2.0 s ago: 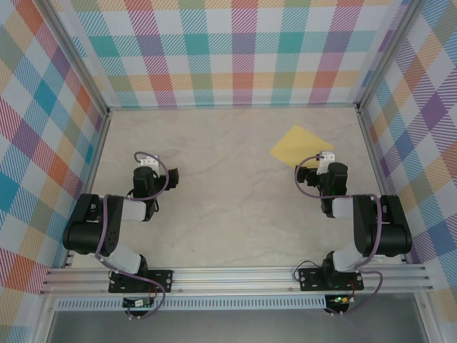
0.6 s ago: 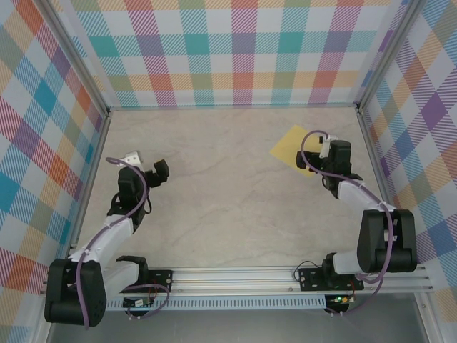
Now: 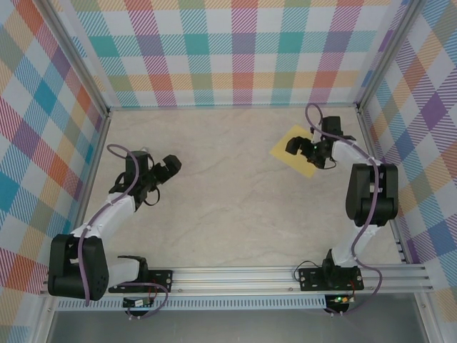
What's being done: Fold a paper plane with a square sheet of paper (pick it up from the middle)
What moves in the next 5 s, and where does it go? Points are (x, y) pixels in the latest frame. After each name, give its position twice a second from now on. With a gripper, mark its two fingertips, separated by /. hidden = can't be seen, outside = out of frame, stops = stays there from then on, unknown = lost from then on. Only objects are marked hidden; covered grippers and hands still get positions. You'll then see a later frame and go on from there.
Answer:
yellow square paper sheet: (302, 151) (302, 151) (300, 154) (283, 168) (284, 168) (262, 186) (248, 198) (244, 202) stops
robot's left gripper: (160, 176)/(177, 163) (173, 179)/(192, 167) (173, 180)/(191, 168) (173, 182)/(191, 170) (171, 182)/(189, 171) (169, 189)/(187, 178) (174, 203)/(191, 191) (185, 208)/(202, 199) (188, 205)/(206, 196) (185, 200)/(203, 192) (186, 202)/(204, 192)
robot's right gripper: (289, 150)/(307, 160) (282, 141)/(300, 153) (274, 155)/(292, 165) (262, 178)/(282, 180) (261, 159)/(281, 165) (244, 181)/(264, 184) (218, 203)/(240, 202) (230, 198)/(254, 199) (233, 198)/(256, 202) (236, 195)/(260, 195) (232, 200)/(257, 198)

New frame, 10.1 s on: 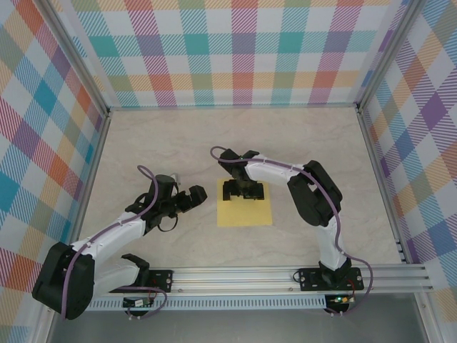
yellow square paper sheet: (244, 202) (243, 204) (243, 202) (243, 201) (240, 197) (235, 191) (239, 195) (240, 197) (234, 186) (239, 190) (246, 197)
robot's left gripper: (186, 204)/(205, 195) (186, 204)/(205, 195) (187, 205)/(205, 195) (187, 205)/(205, 195) (187, 204)/(205, 194) (188, 203)/(205, 192) (197, 202)/(213, 189) (199, 199)/(214, 186) (199, 195)/(213, 179) (201, 194)/(214, 180) (213, 194)/(224, 183)
robot's right gripper: (231, 199)/(254, 199) (231, 204)/(255, 203) (233, 204)/(253, 203) (238, 200)/(246, 200) (236, 187)/(243, 190) (228, 182)/(234, 186) (238, 193)/(244, 197) (239, 194)/(246, 199) (234, 183)/(240, 188) (238, 186)/(244, 191) (245, 194)/(257, 200)

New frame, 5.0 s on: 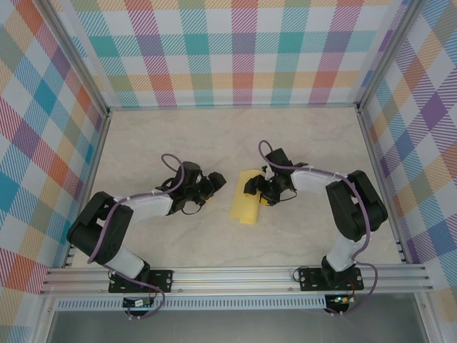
yellow square paper sheet: (246, 197) (251, 194) (253, 195) (254, 198) stops
robot's left gripper: (213, 193)/(224, 183) (230, 193)/(242, 184) (236, 196)/(246, 190) (240, 196)/(250, 190) (243, 196)/(250, 191) (245, 196)/(250, 192) (245, 197)/(252, 192) (246, 198)/(250, 195) stops
robot's right gripper: (245, 194)/(257, 200) (253, 190)/(265, 197) (255, 193)/(267, 199) (256, 195)/(268, 201) (255, 197)/(267, 203) (256, 197)/(268, 203) stops

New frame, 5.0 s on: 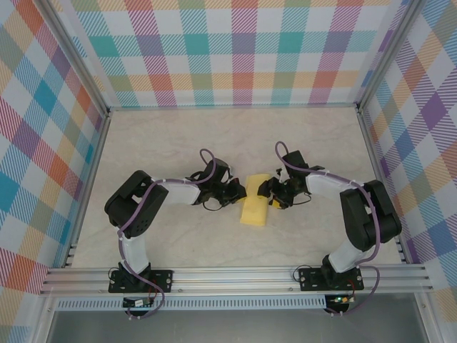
robot's left gripper: (247, 196)/(247, 196) (240, 198)/(245, 195) (227, 194)/(233, 191) (227, 194)/(233, 191) (227, 194)/(233, 191) (231, 194)/(236, 192) (246, 194)/(246, 194) (249, 196)/(249, 196) stops
robot's right gripper: (259, 196)/(269, 203) (260, 199)/(271, 206) (258, 199)/(271, 206) (258, 199)/(272, 205) (257, 200)/(272, 206) (257, 200)/(272, 206) (257, 201)/(272, 206) (257, 201)/(272, 206) (257, 199)/(272, 205) (259, 184)/(263, 187) (259, 195)/(259, 196)

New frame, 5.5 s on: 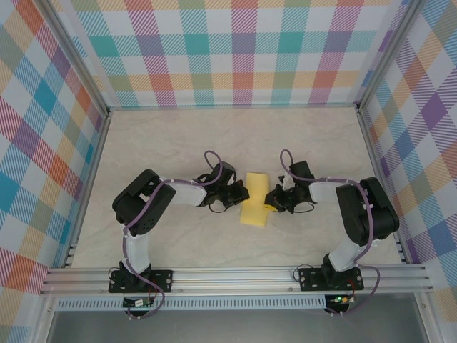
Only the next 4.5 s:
robot's right gripper: (264, 204)/(265, 205) (265, 205)/(266, 206) (263, 208)/(263, 209) (262, 205)/(263, 206) (262, 214)/(263, 214) (259, 215)/(260, 215) (261, 220)/(261, 220) (261, 223)/(262, 223) (262, 203)/(263, 204) (263, 193)/(264, 193)

